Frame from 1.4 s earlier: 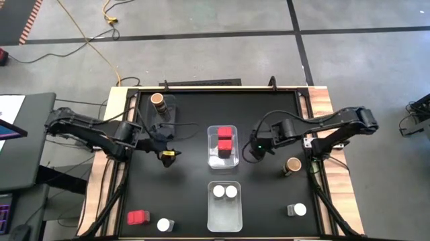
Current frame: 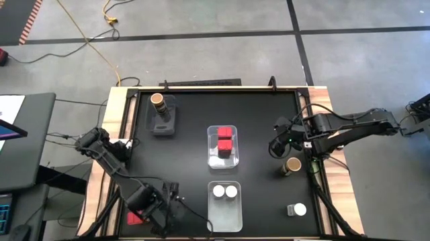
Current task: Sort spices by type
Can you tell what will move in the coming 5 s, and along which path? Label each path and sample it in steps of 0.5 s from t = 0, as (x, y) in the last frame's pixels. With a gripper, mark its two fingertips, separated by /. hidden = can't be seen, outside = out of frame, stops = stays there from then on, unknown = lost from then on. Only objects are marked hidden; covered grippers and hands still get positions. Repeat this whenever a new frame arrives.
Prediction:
robot's left gripper: (176, 206)/(170, 225) (170, 220)/(164, 239) (167, 218)/(161, 236) (169, 219)/(162, 236) (167, 222)/(162, 235) (166, 219)/(164, 229) (181, 191)/(182, 202) (209, 197)/(211, 208) (213, 206)/(214, 217) (215, 207)/(216, 218) (216, 208)/(216, 219)

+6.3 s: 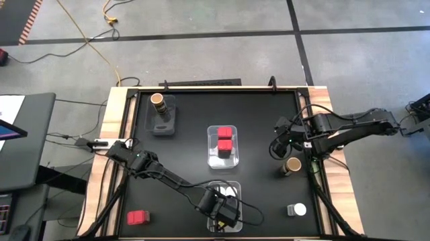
robot's left gripper: (218, 209)/(218, 220) (218, 209)/(219, 220) (218, 207)/(219, 220) (218, 206)/(219, 220) (208, 199)/(209, 213) (207, 192)/(208, 207) (205, 188)/(204, 203) (191, 182)/(189, 196) (175, 164)/(174, 176) (170, 154)/(169, 166) (171, 154)/(169, 166)
robot's right gripper: (271, 145)/(280, 132) (271, 145)/(280, 132) (271, 145)/(280, 132) (271, 145)/(280, 132) (271, 145)/(280, 132) (268, 143)/(277, 130) (261, 144)/(270, 131) (253, 149)/(263, 135) (268, 144)/(284, 135) (273, 159)/(291, 154) (285, 188)/(305, 185)

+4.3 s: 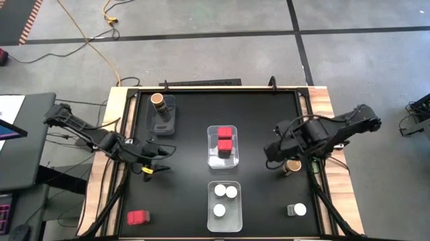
clear spice jar with white cap: (296, 210) (296, 210) (296, 210) (296, 210) hidden hidden hidden hidden (271, 194) (247, 200) (235, 204)
robot's right gripper: (271, 152)/(288, 145) (280, 176)/(299, 172) (291, 200)/(312, 197) (291, 206)/(311, 203) (288, 212)/(306, 208) (292, 213)/(309, 210) (295, 213)/(305, 210) (289, 210)/(299, 206) (274, 200)/(279, 191) (251, 206)/(254, 196) (241, 212)/(243, 200)

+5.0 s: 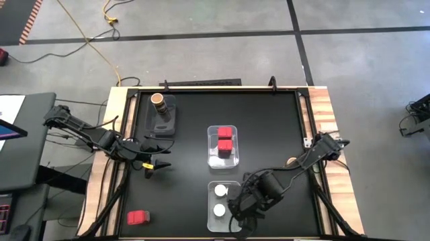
robot's right gripper: (241, 212)/(243, 200) (238, 215)/(238, 202) (233, 213)/(234, 201) (234, 215)/(233, 203) (234, 216)/(235, 204) (233, 215)/(235, 203) (233, 216)/(235, 201) (236, 211)/(237, 195) (242, 198)/(247, 182) (251, 193)/(258, 179) (266, 177)/(275, 167)

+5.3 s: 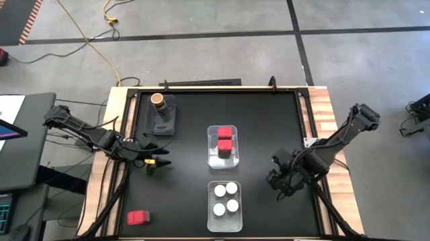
red spice tin: (138, 217) (138, 217) (138, 217) (138, 217) (138, 217) (138, 217) (139, 215) (139, 214) (140, 213) (146, 208) (172, 177)
robot's left gripper: (169, 154)/(170, 163) (172, 158)/(173, 168) (159, 180)/(159, 191) (149, 196)/(149, 209) (139, 211)/(138, 225) (135, 212)/(133, 226) (134, 212)/(133, 226) (135, 210)/(135, 223) (136, 211)/(135, 222) (141, 203)/(142, 214) (165, 173)/(167, 182)
robot's right gripper: (269, 173)/(279, 164) (266, 166)/(276, 157) (265, 162)/(274, 152) (263, 158)/(272, 148) (260, 156)/(269, 147) (259, 157)/(268, 147) (257, 157)/(265, 148) (256, 157)/(265, 148) (256, 158)/(264, 148) (257, 161)/(264, 150) (260, 158)/(265, 147)

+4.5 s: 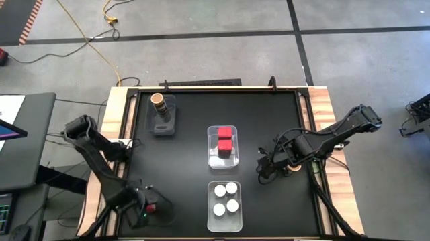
red spice tin: (146, 208) (172, 177) (199, 157) (217, 154) (221, 154) (224, 155) stops
robot's left gripper: (141, 203)/(142, 214) (165, 173)/(167, 182) (198, 148)/(200, 158) (222, 150)/(223, 160) (222, 153)/(222, 163) (223, 151)/(223, 161) (220, 152)/(221, 161) (221, 153)/(220, 162) (224, 152)/(224, 163) stops
robot's right gripper: (257, 161)/(264, 150) (260, 158)/(265, 147) (267, 149)/(270, 137) stops

